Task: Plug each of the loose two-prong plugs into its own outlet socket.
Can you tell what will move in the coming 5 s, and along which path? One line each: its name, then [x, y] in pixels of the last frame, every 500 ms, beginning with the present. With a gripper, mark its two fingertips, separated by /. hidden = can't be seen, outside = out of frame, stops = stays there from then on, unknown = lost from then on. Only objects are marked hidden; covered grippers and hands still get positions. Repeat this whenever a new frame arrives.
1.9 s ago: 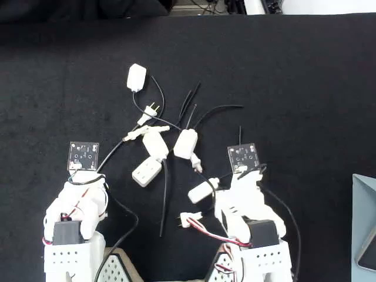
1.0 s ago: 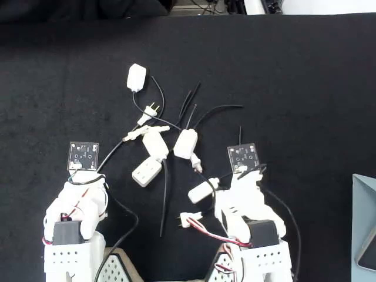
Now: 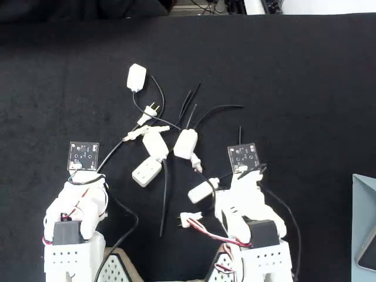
white two-prong plug with black cord: [196, 162] [196, 162] [196, 162] hidden hidden [196, 162] hidden hidden [234, 156] hidden hidden
white two-prong plug with black cord: [190, 219] [191, 214] [192, 209] stops
white outlet socket with black cord: [186, 144] [186, 144] [186, 144] [186, 144] hidden hidden hidden [182, 138] [178, 137] stops
right gripper: [229, 180]/[235, 179] [228, 165]/[239, 163] [227, 150]/[244, 148] [194, 156]/[212, 149] [188, 163]/[204, 154] [189, 164]/[203, 156] [195, 160]/[205, 154] [205, 158]/[215, 154] [223, 162]/[234, 157] [228, 167]/[239, 162] [228, 172]/[236, 169]

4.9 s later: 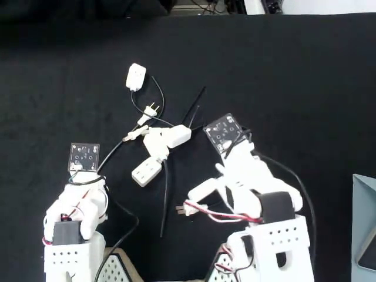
white two-prong plug with black cord: hidden hidden [242, 182] [246, 186] [246, 188] [246, 188] [246, 188] [242, 189] [239, 191] [237, 194] [236, 197]
white two-prong plug with black cord: [192, 209] [192, 209] [192, 209] [192, 209] [192, 209] [192, 209] [192, 209] [191, 209] [188, 210] [186, 212] [187, 216]
right gripper: [226, 171]/[235, 167] [233, 177]/[242, 175] [236, 180]/[245, 177] [239, 181]/[248, 179] [240, 180]/[253, 179] [239, 178]/[254, 177] [238, 180]/[252, 178] [234, 182]/[248, 180] [231, 184]/[245, 181] [227, 185]/[243, 183] [223, 189]/[241, 189]

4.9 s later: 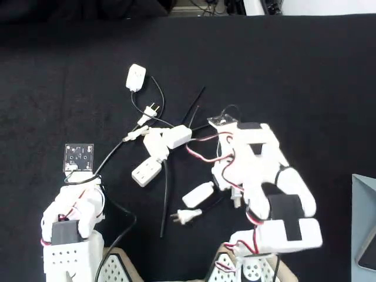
white two-prong plug with black cord: [236, 197] [234, 200] [233, 202] [232, 203] [232, 204] [232, 204] hidden hidden [196, 142] [163, 160] [143, 164]
left gripper: [85, 179]/[90, 179] [85, 179]/[90, 179] [85, 179]/[90, 179] [85, 179]/[90, 179] [85, 179]/[90, 179] [83, 176]/[89, 176] [73, 159]/[80, 158] [86, 158]/[94, 160] [89, 163]/[99, 165] [63, 169]/[73, 170] [67, 186]/[76, 186]
right gripper: [223, 189]/[241, 189] [224, 189]/[241, 189] [225, 190]/[241, 189] [225, 191]/[239, 190] [226, 193]/[237, 192] [226, 191]/[236, 189] [230, 169]/[239, 166] [211, 147]/[222, 144] [190, 144]/[202, 141] [158, 161]/[169, 157] [138, 167]/[149, 161]

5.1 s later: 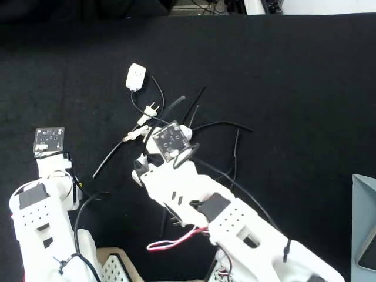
white two-prong plug with black cord: [142, 165] [141, 172] [137, 169] [141, 172] [140, 172] [140, 172] [141, 175] hidden hidden [149, 179] [149, 179]
white outlet socket with black cord: [147, 172] [147, 172] hidden hidden hidden hidden hidden hidden hidden [153, 177] [153, 177]
left gripper: [67, 186]/[76, 186] [68, 189]/[78, 188] [69, 190]/[79, 189] [69, 190]/[79, 189] [69, 190]/[79, 189] [69, 190]/[79, 189] [69, 190]/[79, 189] [69, 190]/[79, 189] [69, 190]/[79, 189] [71, 190]/[81, 190] [84, 187]/[98, 190]
right gripper: [137, 167]/[147, 162] [136, 177]/[146, 170] [132, 173]/[143, 166] [135, 176]/[146, 169] [134, 176]/[145, 169] [134, 177]/[145, 170] [138, 180]/[147, 173] [142, 184]/[150, 176] [142, 184]/[152, 175] [146, 180]/[159, 168] [178, 169]/[195, 159]

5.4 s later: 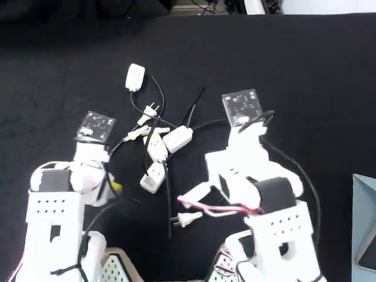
white outlet socket with black cord: [153, 177] [153, 177] [153, 176] [152, 171] [132, 156] [106, 133] [93, 98] [116, 75] [140, 69] [154, 71] [146, 86]
white outlet socket with black cord: [177, 139] [177, 139] [177, 139] [177, 138] [170, 129] [169, 135] [170, 143] stops
white outlet socket with black cord: [156, 146] [156, 146] [156, 146] [155, 145] [146, 133] [133, 126] [120, 115] [116, 110] hidden hidden [113, 109]
left gripper: [99, 184]/[119, 189] [128, 186]/[153, 196] [136, 182]/[156, 190] [141, 173]/[154, 179] [122, 160]/[133, 165] [93, 141]/[108, 147] [80, 109]/[98, 116] [107, 86]/[122, 92] [131, 79]/[146, 84] [144, 75]/[159, 80] [129, 71]/[149, 76]
right gripper: [217, 156]/[236, 152] [229, 152]/[247, 150] stops

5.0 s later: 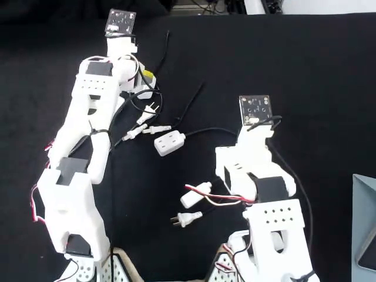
white two-prong plug with black cord: hidden [138, 84] [137, 83] [137, 83] [141, 85] [146, 86] stops
white outlet socket with black cord: [113, 109] [112, 109] [113, 109] [113, 109] hidden hidden [100, 115] hidden [99, 115] stops
white outlet socket with black cord: hidden [130, 79] [129, 79] [129, 79] [129, 81] [130, 83] [114, 88] [117, 120] [129, 152] [119, 145] [119, 143]
left gripper: [129, 71]/[149, 76] [114, 89]/[128, 90] [116, 94]/[128, 96] [112, 82]/[126, 83] [118, 84]/[131, 88] [122, 85]/[133, 90] [107, 82]/[119, 89] [107, 113]/[118, 122] [115, 146]/[123, 159] [92, 139]/[112, 165] [82, 132]/[107, 163]

